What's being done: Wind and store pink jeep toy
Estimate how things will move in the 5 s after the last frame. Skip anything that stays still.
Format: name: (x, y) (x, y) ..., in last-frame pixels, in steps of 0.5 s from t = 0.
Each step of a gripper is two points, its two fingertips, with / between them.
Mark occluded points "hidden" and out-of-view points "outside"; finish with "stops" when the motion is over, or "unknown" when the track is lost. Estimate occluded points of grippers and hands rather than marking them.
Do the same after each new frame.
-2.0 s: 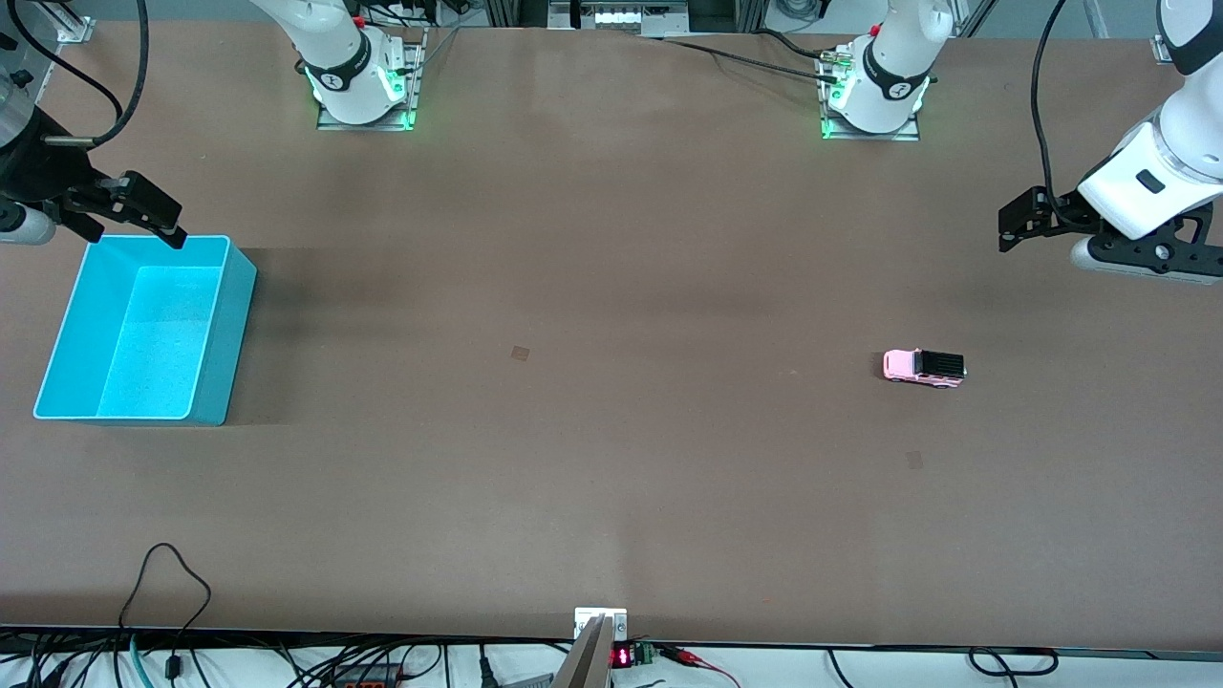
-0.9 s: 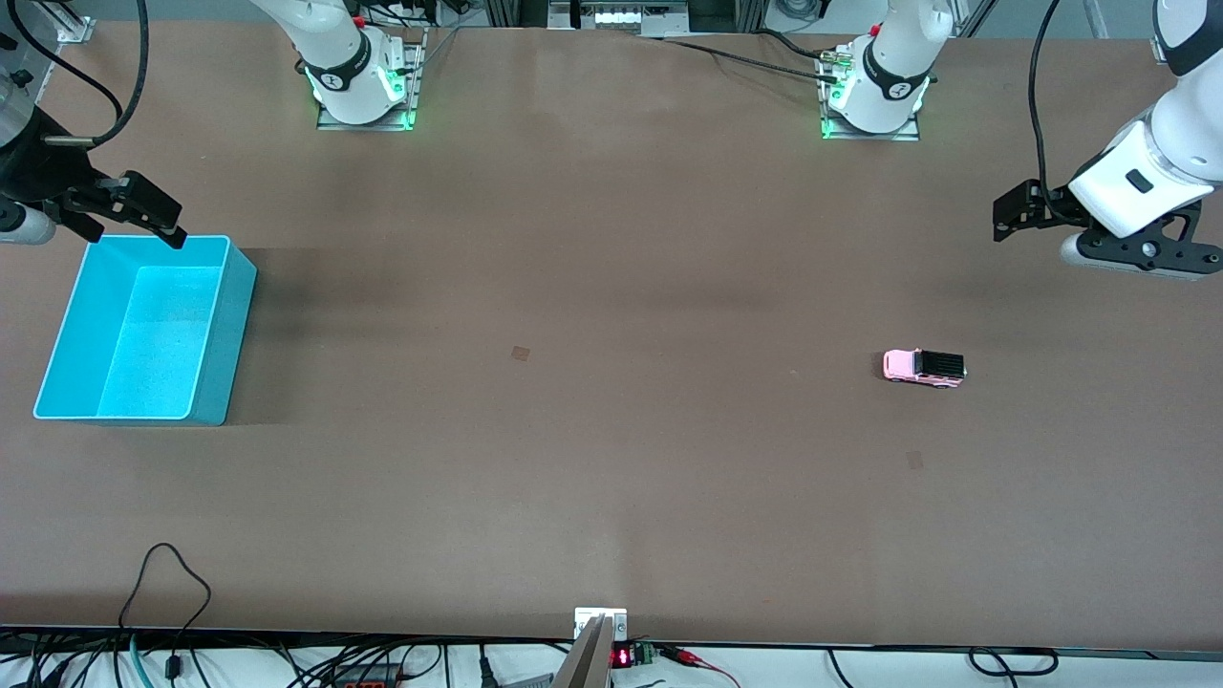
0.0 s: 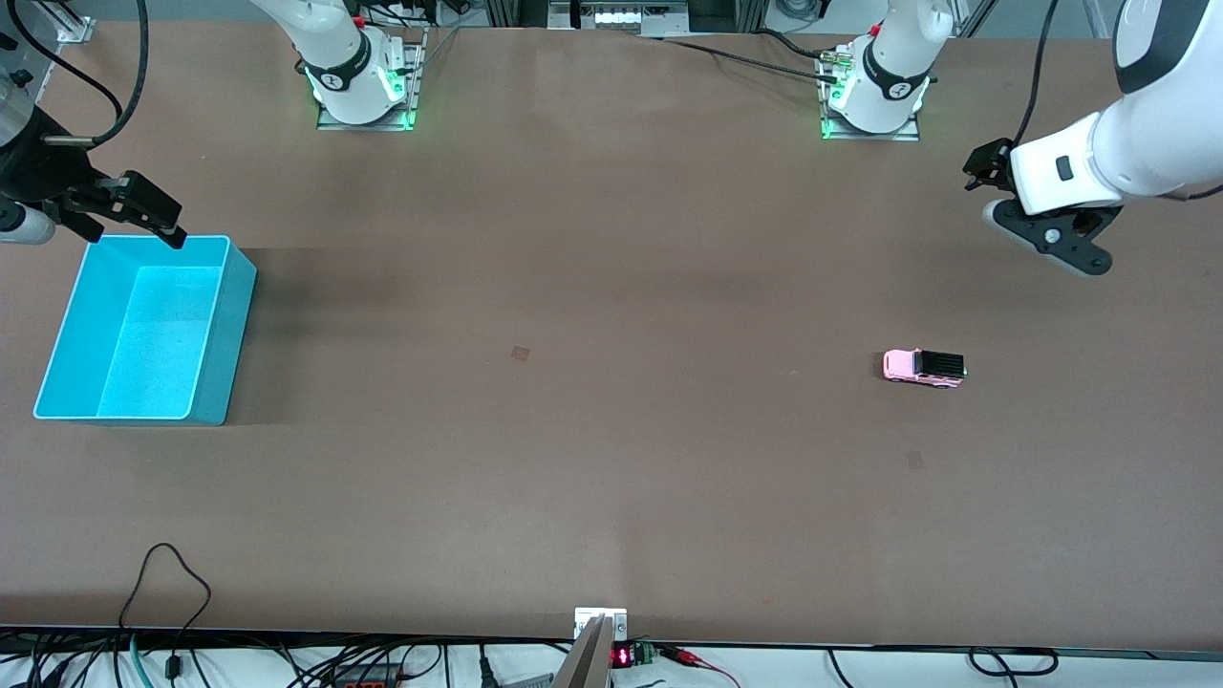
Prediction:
pink toy jeep: (923, 367) (923, 367) (923, 367) (923, 367) (923, 367) (924, 367) (927, 367) (971, 367) (1024, 366) (1042, 364) (1043, 363)
robot's left gripper: (973, 184)/(1035, 218) (988, 223)/(1028, 276) (968, 287)/(984, 342) (946, 334)/(953, 383) (933, 338)/(937, 384) (930, 354)/(933, 379) (930, 354)/(933, 379) (979, 354)/(982, 379) (1036, 352)/(1040, 377) (1059, 352)/(1063, 377) (1053, 344)/(1057, 375)

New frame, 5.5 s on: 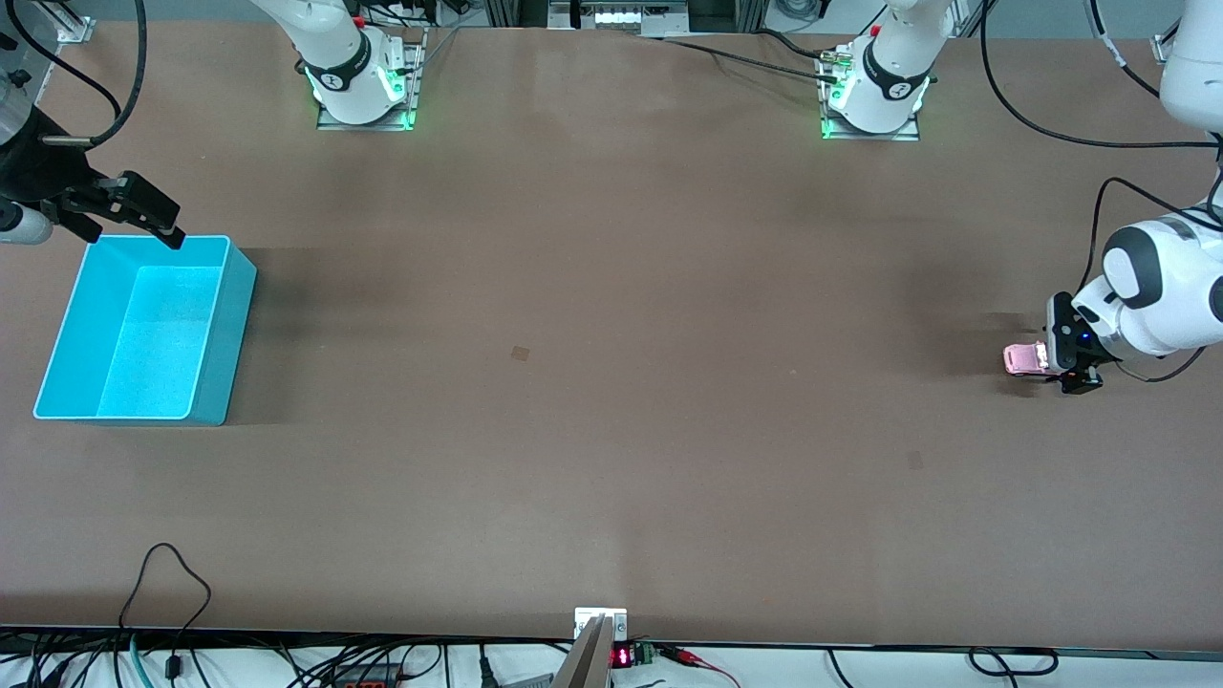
pink toy jeep: (1043, 361) (1010, 357) (939, 356) (843, 352) (722, 347) (605, 341) (495, 333) (405, 326) (342, 321) (315, 319) (311, 319)
robot's left gripper: (1048, 331)/(1051, 378) (1051, 311)/(1053, 364) (1037, 294)/(1051, 349) (1009, 263)/(1054, 309) (983, 248)/(1051, 275) (1009, 261)/(1085, 266) (1009, 248)/(1085, 252) (1006, 246)/(1082, 251) (1003, 240)/(1079, 245) stops
robot's right gripper: (98, 233)/(174, 239) (97, 233)/(173, 239) (97, 233)/(172, 239) (97, 233)/(172, 239) (92, 233)/(168, 240) (127, 247)/(199, 249) (177, 269)/(243, 253) (205, 283)/(262, 252) (238, 310)/(280, 265) (271, 324)/(296, 274) (280, 343)/(298, 294)

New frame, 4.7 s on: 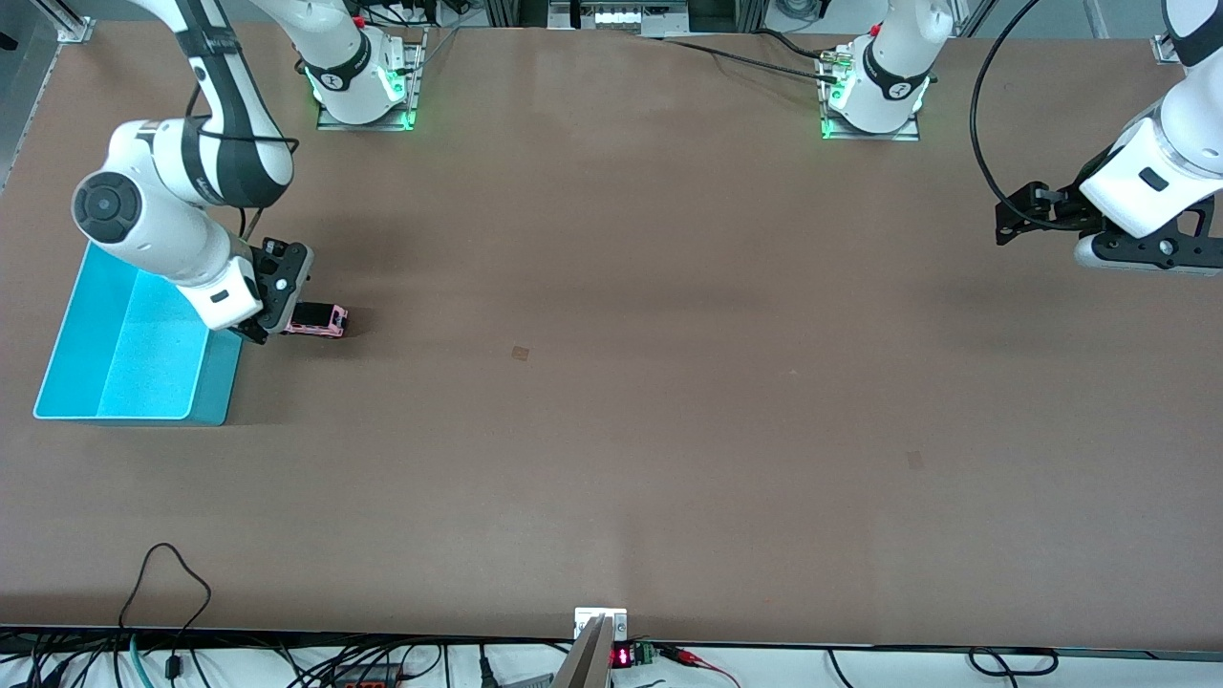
pink toy jeep: (311, 319) (311, 319) (311, 319) (310, 321) (302, 322) (272, 320) (231, 318) (201, 315) (184, 310) stops
robot's right gripper: (278, 329)/(299, 279) (285, 347)/(301, 299) (291, 342)/(306, 296) (298, 337)/(310, 299) (292, 331)/(302, 307) (260, 333)/(280, 312) (212, 326)/(241, 317) (151, 317)/(181, 315) (141, 302)/(168, 303) (158, 307)/(183, 308) (149, 307)/(189, 309)

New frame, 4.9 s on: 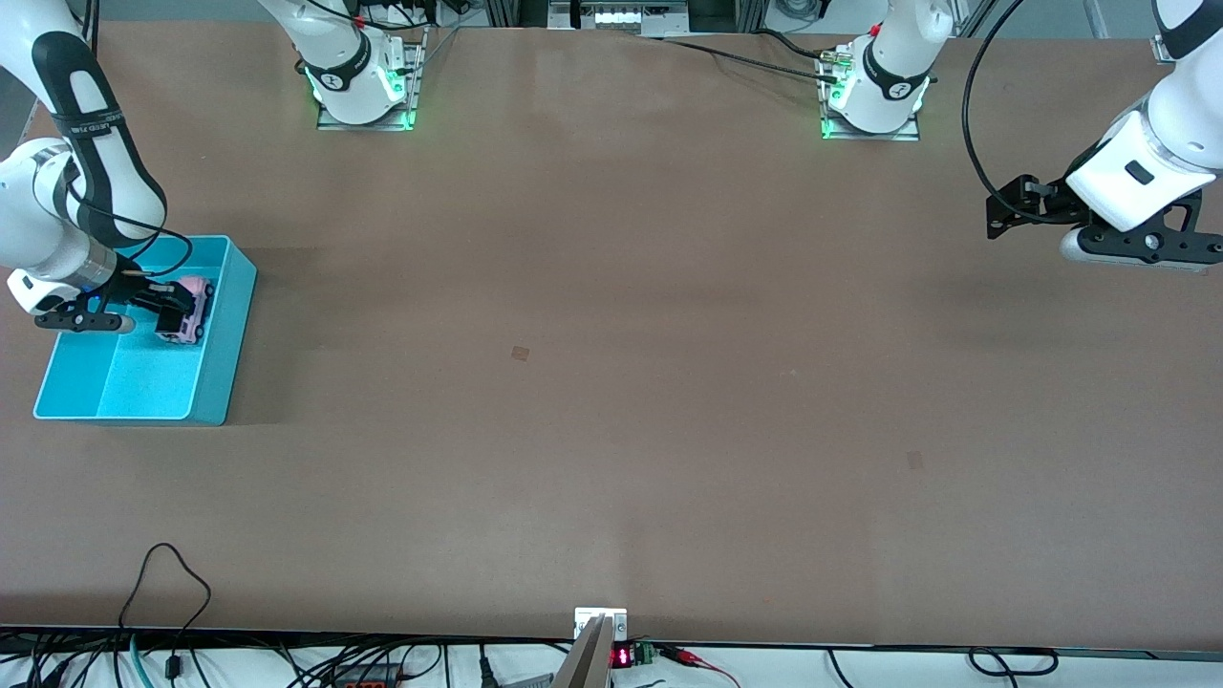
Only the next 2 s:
robot's right gripper: (156, 306)/(187, 308) (128, 317)/(182, 314) (94, 320)/(157, 306) (107, 303)/(176, 295) (151, 250)/(222, 249)

